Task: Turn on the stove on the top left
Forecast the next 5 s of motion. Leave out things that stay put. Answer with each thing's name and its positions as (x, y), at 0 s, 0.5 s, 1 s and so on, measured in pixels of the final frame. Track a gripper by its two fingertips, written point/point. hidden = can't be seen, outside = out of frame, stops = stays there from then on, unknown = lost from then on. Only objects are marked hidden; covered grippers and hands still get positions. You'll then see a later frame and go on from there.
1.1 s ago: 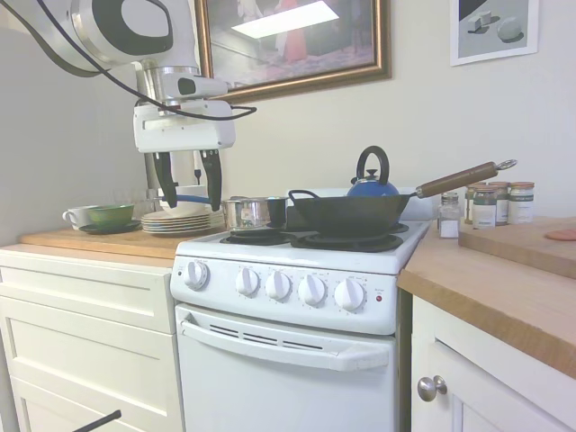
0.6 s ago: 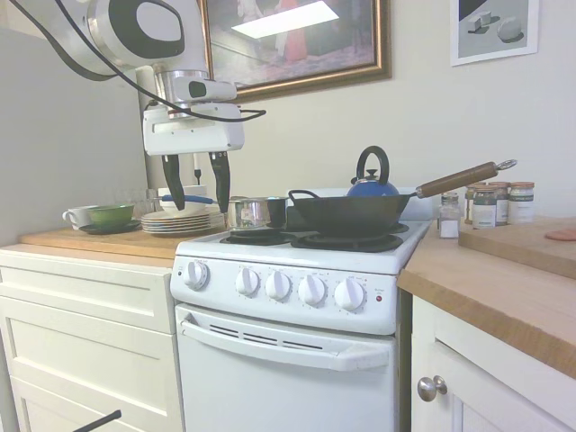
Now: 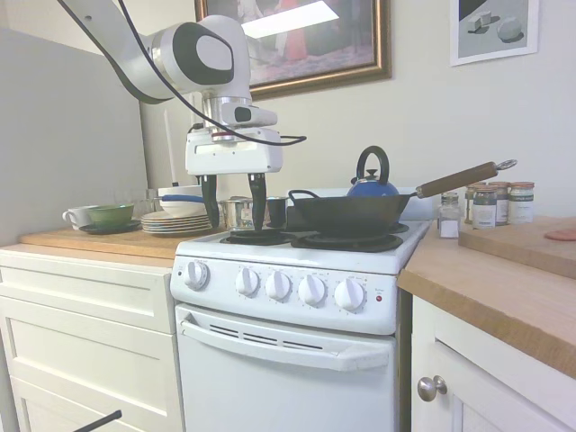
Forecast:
gripper: (253, 225)/(219, 222) (276, 241)/(247, 239) (287, 253)/(271, 253) (284, 261)/(283, 261) (288, 269)/(288, 269) (287, 272)/(287, 272) (287, 272)/(287, 272) (283, 276)/(283, 276) (276, 274)/(276, 274) (271, 275)/(271, 275) (262, 276)/(262, 276)

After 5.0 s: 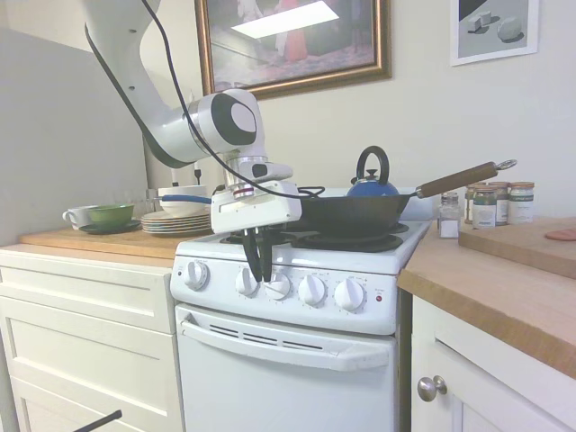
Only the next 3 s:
gripper: (262, 276)/(262, 276) (265, 277)/(265, 277) (265, 283)/(265, 283) (266, 292)/(266, 292) (261, 279)/(261, 279) (243, 245)/(243, 245) (243, 235)/(233, 235)

